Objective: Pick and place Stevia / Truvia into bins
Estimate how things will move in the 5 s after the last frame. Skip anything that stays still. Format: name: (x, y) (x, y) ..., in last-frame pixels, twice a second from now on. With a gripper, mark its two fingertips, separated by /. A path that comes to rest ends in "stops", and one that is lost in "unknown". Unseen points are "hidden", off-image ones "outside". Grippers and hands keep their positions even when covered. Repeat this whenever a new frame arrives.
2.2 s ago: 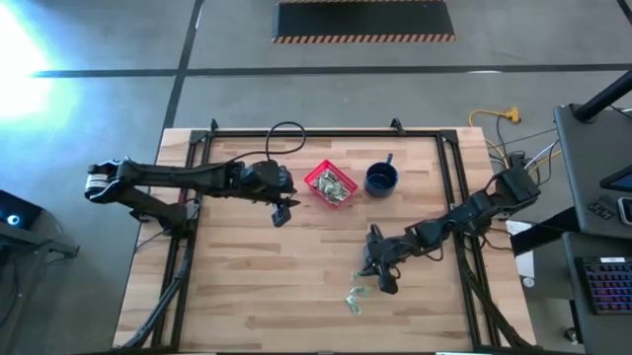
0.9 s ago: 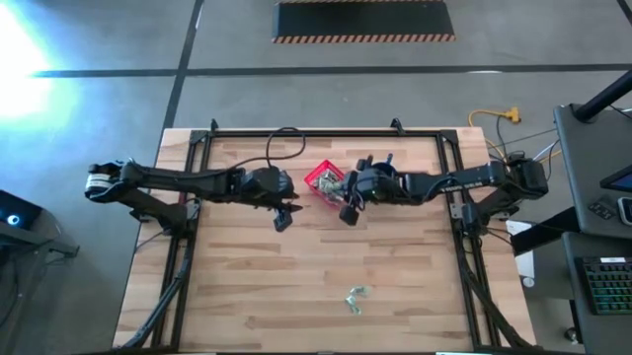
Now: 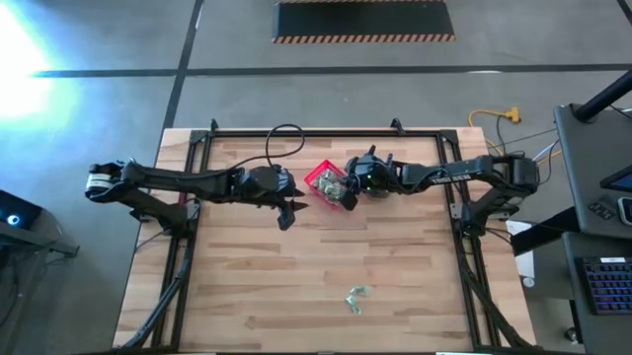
green and white sweetener packet: (359, 291) (359, 291) (359, 291) (359, 291) (359, 291) (359, 291) (359, 291) (359, 291) (359, 288) (360, 273) (351, 224)
robot's left gripper: (304, 195)/(307, 204) (304, 195)/(307, 204) (304, 195)/(307, 204) (316, 196)/(318, 205) (327, 224)/(328, 233) (322, 232)/(324, 241) (310, 243)/(311, 252) (304, 243)/(305, 252) (303, 243)/(304, 253) (303, 243)/(304, 252) (308, 239)/(309, 249)
robot's right gripper: (339, 180)/(339, 180) (337, 183)/(337, 182) (333, 191)/(335, 186) (355, 244)/(353, 239) (380, 262)/(378, 258) (376, 284)/(374, 279) (360, 289)/(357, 281) (357, 293)/(356, 284) (358, 289)/(357, 286) (352, 276)/(352, 276) (348, 204)/(348, 203)

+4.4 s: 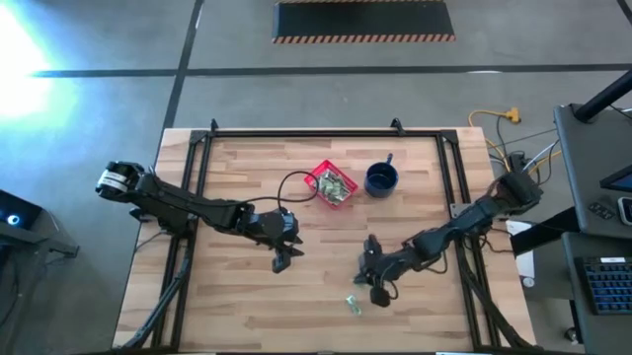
green and white sweetener packet: (361, 283) (353, 234) (345, 190) (337, 181) (331, 180) stops
robot's left gripper: (303, 243)/(304, 253) (307, 240)/(308, 249) (313, 235)/(314, 245) (314, 232)/(316, 241) (313, 229)/(316, 238) (313, 229)/(316, 238) (310, 231)/(312, 240) (309, 231)/(312, 241) (309, 237)/(311, 246) (308, 242)/(310, 251) (307, 242)/(309, 251)
robot's right gripper: (355, 283)/(355, 283) (349, 215)/(349, 215) (343, 189)/(343, 188) (339, 175)/(339, 175) (326, 181)/(327, 179) (335, 210)/(335, 205) (356, 267)/(355, 262) (366, 291)/(366, 286) (358, 310)/(360, 301) (349, 316)/(353, 304) (351, 303)/(356, 295)

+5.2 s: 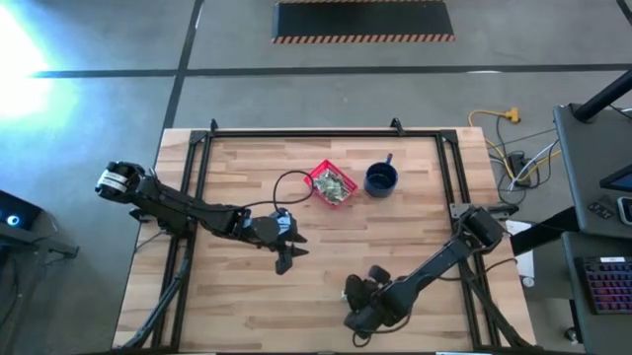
green and white sweetener packet: (349, 301) hidden (343, 280) (337, 238) (327, 192) (323, 181) stops
robot's left gripper: (307, 242)/(309, 251) (307, 242)/(308, 251) (306, 244)/(308, 253) (306, 247)/(307, 256) (303, 260)/(303, 270) (301, 260)/(301, 270) (289, 240)/(290, 251) (263, 187)/(266, 197) (267, 178)/(271, 191) (267, 177)/(270, 189) (252, 184)/(254, 194)
robot's right gripper: (355, 296)/(359, 289) (354, 293)/(354, 293) (350, 284)/(350, 284) (344, 241)/(344, 241) (345, 189)/(345, 189) (337, 184)/(337, 183) (333, 188)/(337, 179) (345, 178)/(349, 169) (374, 190)/(375, 181) (399, 200)/(398, 191) (415, 199)/(413, 191)

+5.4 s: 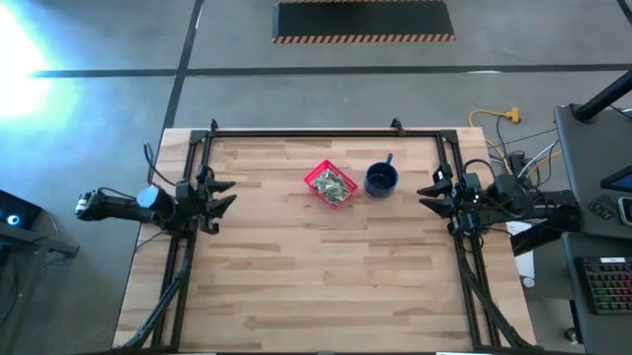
robot's left gripper: (242, 187)/(243, 198) (237, 188)/(238, 199) (238, 194)/(239, 206) (250, 207)/(249, 218) (253, 212)/(252, 223) stops
robot's right gripper: (418, 199)/(416, 193) (416, 204)/(414, 199) (410, 208)/(409, 204) (405, 211)/(404, 208) (400, 217)/(399, 213) stops

